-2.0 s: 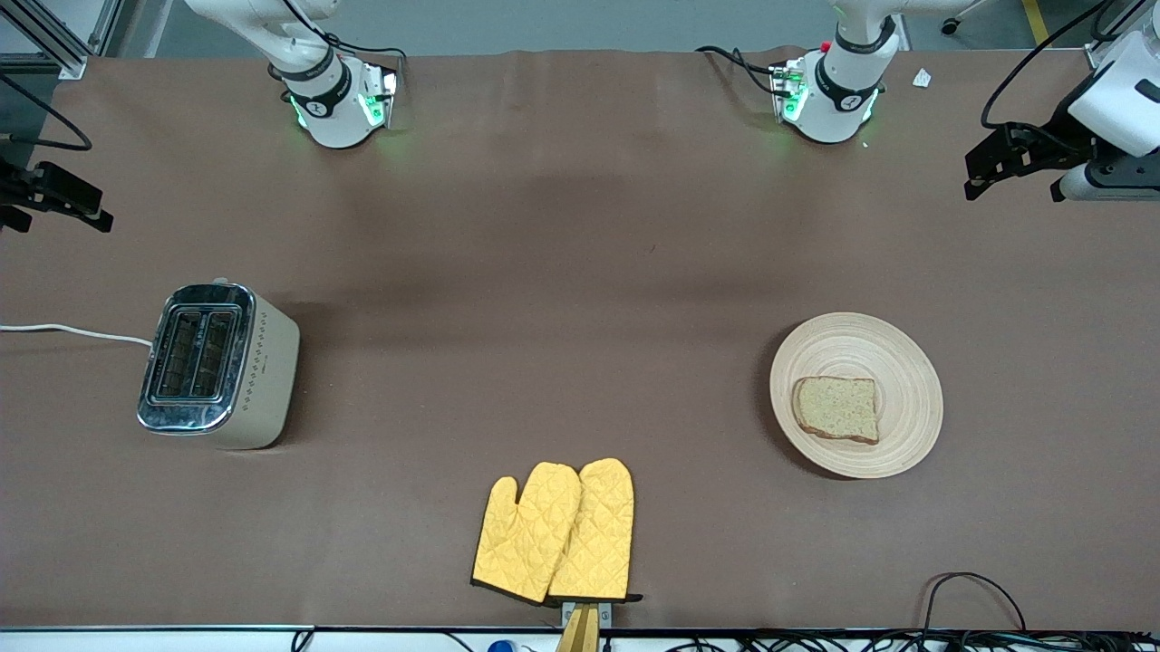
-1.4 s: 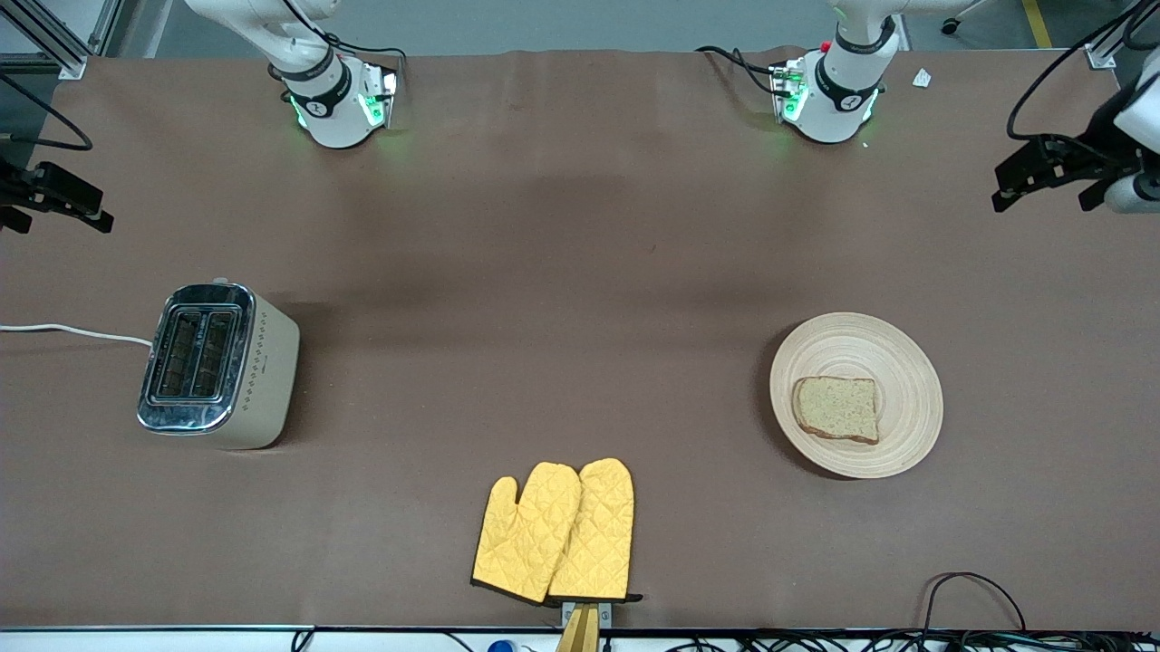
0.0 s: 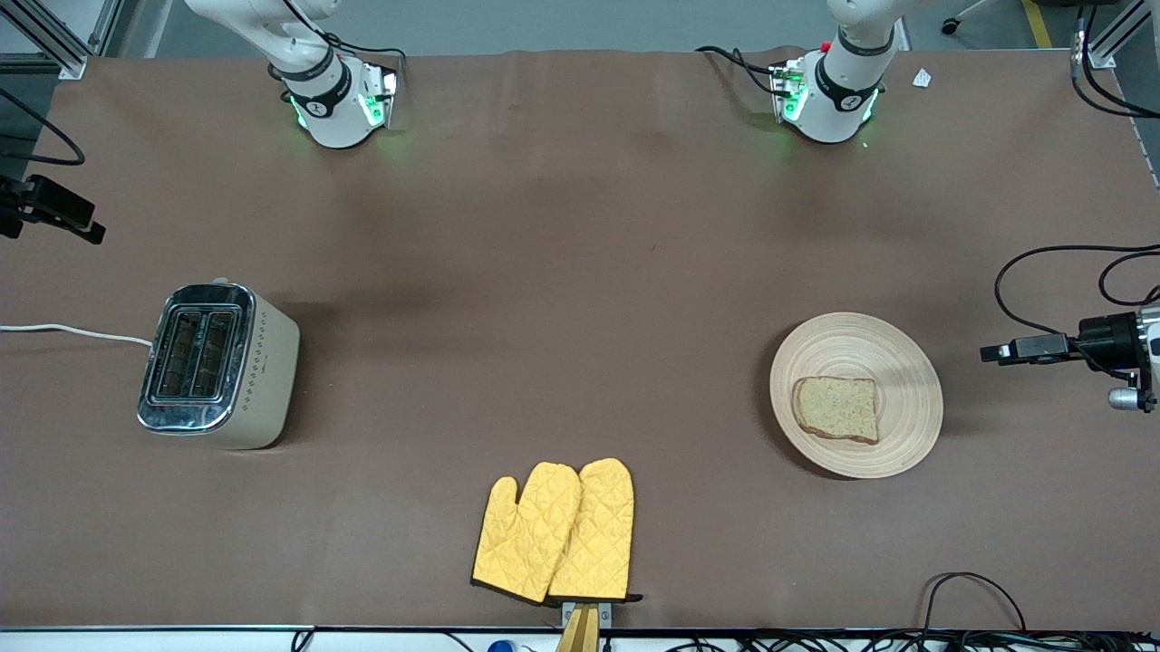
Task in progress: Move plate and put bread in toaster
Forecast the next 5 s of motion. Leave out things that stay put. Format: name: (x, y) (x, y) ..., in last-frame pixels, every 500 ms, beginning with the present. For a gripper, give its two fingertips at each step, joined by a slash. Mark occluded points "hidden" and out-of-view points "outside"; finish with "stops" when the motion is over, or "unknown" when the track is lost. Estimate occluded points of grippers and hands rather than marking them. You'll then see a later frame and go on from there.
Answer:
round wooden plate: (855, 395) (855, 395) (855, 395) (855, 395) (855, 395) (802, 392) (722, 389) (630, 371) (534, 348) (509, 344) (505, 347)
slice of bread: (837, 407) (837, 407) (837, 407) (837, 407) (837, 407) (782, 403) (699, 397) (609, 379) (515, 357) (491, 353) (487, 356)
robot's left gripper: (985, 355)/(1000, 359) (972, 372)/(976, 379) (949, 380)/(952, 386) (932, 381)/(935, 385) (924, 382)/(925, 385) (908, 391)/(908, 392) (820, 397)/(820, 399) (669, 386)/(670, 388) (585, 354)/(587, 356) (568, 347)/(571, 349) (585, 368)/(604, 373)

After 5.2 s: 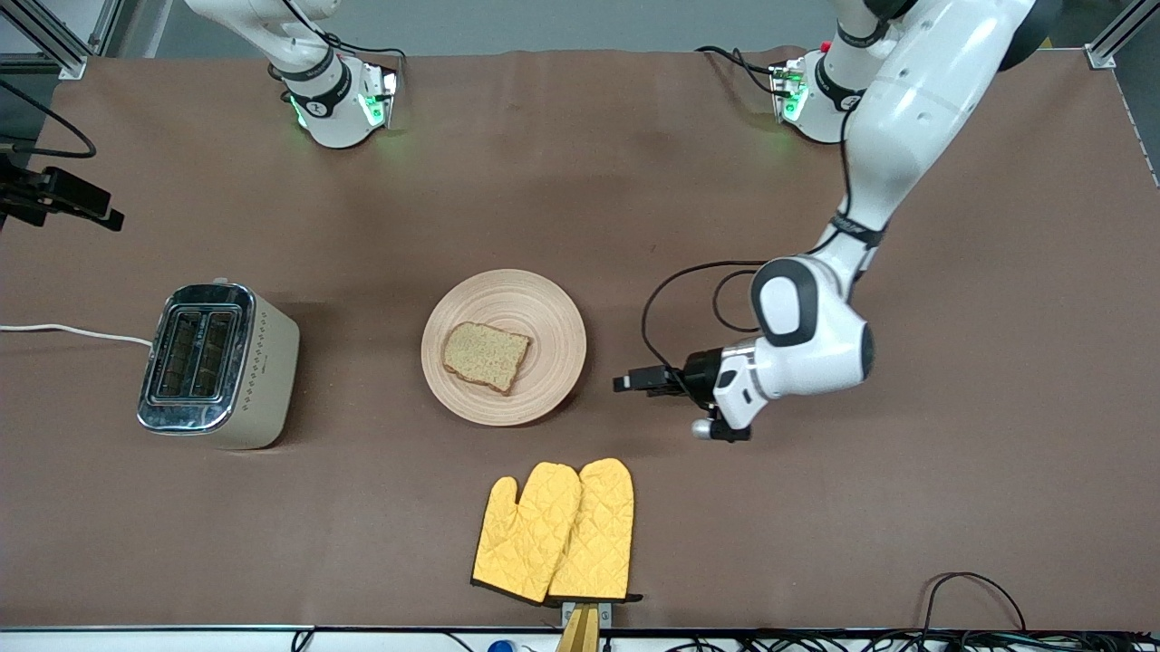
slice of bread: (486, 357) (486, 357) (486, 357) (486, 357) (486, 357) (486, 359) (486, 359) (451, 355) hidden hidden (129, 328)
robot's left gripper: (614, 386)/(645, 390) (740, 384)/(790, 382) (849, 331)/(918, 329) (962, 299)/(1041, 288) (970, 252)/(1054, 242) (1011, 217)/(1095, 213) (996, 218)/(1079, 214) (996, 218)/(1078, 215) (994, 218)/(1077, 215) (1003, 219)/(1085, 215) (1000, 226)/(1081, 222)
robot's right gripper: (48, 220)/(120, 224) (185, 271)/(249, 275) (335, 322)/(387, 332) (405, 348)/(448, 359) (429, 351)/(462, 358) (441, 350)/(464, 356) (451, 352)/(454, 353) (416, 340)/(420, 341) (280, 328)/(285, 329) (149, 334)/(155, 334) (114, 342)/(120, 341)

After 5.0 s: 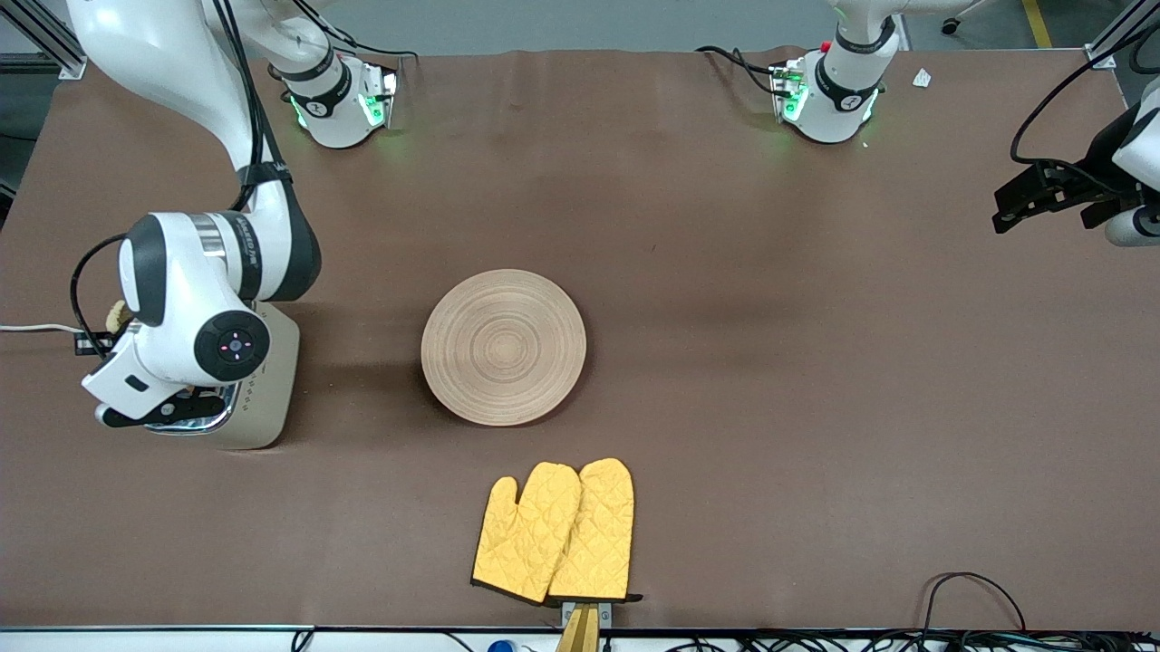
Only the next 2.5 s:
slice of bread: (129, 328) hidden hidden hidden hidden (201, 360)
robot's right gripper: (114, 341)/(120, 340) (136, 347)/(142, 347) (187, 349)/(191, 349) (164, 348)/(212, 357) (95, 318)/(160, 331) (74, 245)/(140, 254)

